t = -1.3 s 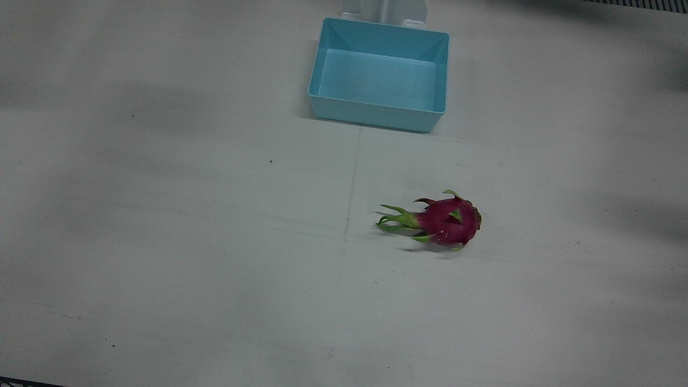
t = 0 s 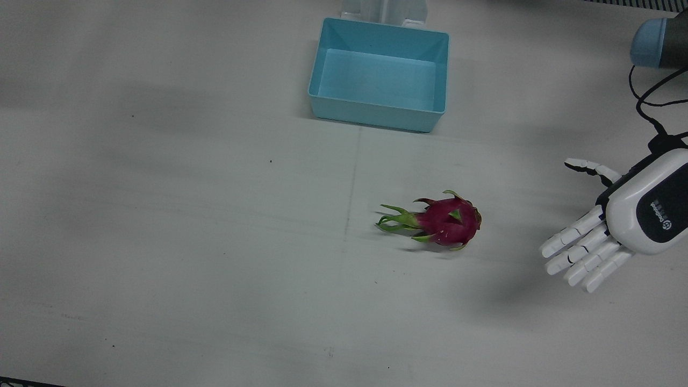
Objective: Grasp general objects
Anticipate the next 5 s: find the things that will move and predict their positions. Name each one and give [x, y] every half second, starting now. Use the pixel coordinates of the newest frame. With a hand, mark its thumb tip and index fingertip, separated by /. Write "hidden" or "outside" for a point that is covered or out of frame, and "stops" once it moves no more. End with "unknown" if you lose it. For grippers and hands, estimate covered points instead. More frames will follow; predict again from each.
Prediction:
pink dragon fruit: [442, 221] [442, 221] [442, 221] [442, 221] [442, 221] [443, 216] [444, 209] [445, 202] [426, 164] [406, 126] [393, 92]
white five-fingered robot hand: [566, 162]/[543, 253] [538, 168]/[510, 261] [513, 173]/[482, 266] [494, 176]/[463, 264] [475, 179]/[443, 263] [470, 178]/[442, 252] [467, 175]/[444, 241] [463, 173]/[445, 230] [448, 135]/[422, 194] [432, 97]/[400, 157] [421, 66]/[385, 124]

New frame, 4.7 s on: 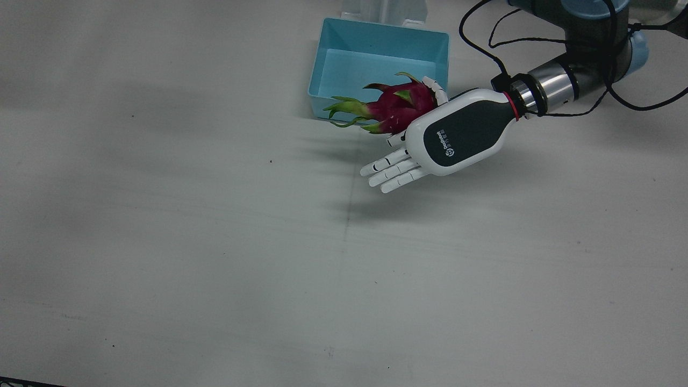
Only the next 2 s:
pink dragon fruit: [397, 108] [390, 79] [382, 50] [396, 62] [416, 86]
white five-fingered robot hand: [425, 80]/[389, 140] [418, 54]/[381, 110] [411, 28]/[373, 80] [413, 14]/[358, 73] [418, 5]/[342, 74]

